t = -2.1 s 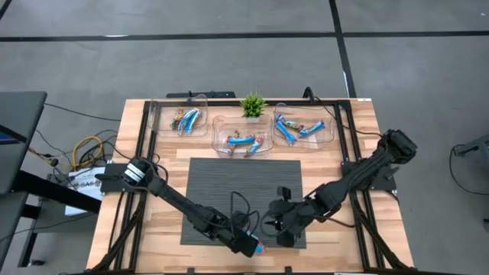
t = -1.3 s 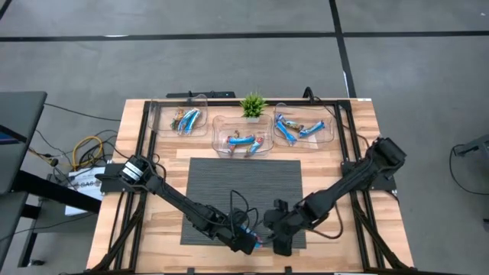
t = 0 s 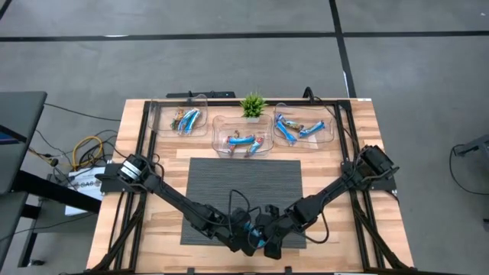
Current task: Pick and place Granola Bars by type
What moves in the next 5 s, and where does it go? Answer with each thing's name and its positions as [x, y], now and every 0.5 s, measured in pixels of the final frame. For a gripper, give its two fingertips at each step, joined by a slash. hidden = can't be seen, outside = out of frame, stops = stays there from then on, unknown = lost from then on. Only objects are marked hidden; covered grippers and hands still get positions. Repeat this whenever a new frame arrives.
blue wrapped granola bar: [255, 235] [254, 214] [256, 167] [258, 120] [257, 136] stops
robot's left gripper: [253, 238]/[253, 238] [250, 221]/[250, 221] [245, 167]/[245, 167] [244, 131]/[244, 131] [239, 127]/[239, 127] [241, 138]/[241, 138] [231, 149]/[231, 149] [233, 150]/[233, 150] [232, 154]/[232, 154] [231, 155]/[231, 155] [231, 164]/[231, 164]
robot's right gripper: [258, 239]/[258, 236] [255, 218]/[255, 216] [255, 169]/[255, 167] [260, 127]/[261, 125] [261, 128]/[265, 121] [266, 158]/[265, 149] [302, 161]/[300, 152] [314, 164]/[309, 155] [310, 165]/[306, 156] [302, 171]/[301, 161] [302, 174]/[301, 164]

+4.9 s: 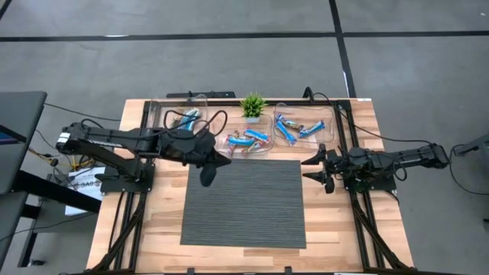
robot's left gripper: [231, 160]/[231, 160] [221, 191]/[221, 191] [201, 193]/[201, 193] [196, 191]/[196, 191] [187, 190]/[187, 190] [187, 188]/[187, 188] [124, 220]/[124, 220] [118, 220]/[118, 220] [120, 220]/[120, 220] [179, 186]/[179, 186] [186, 170]/[186, 170]

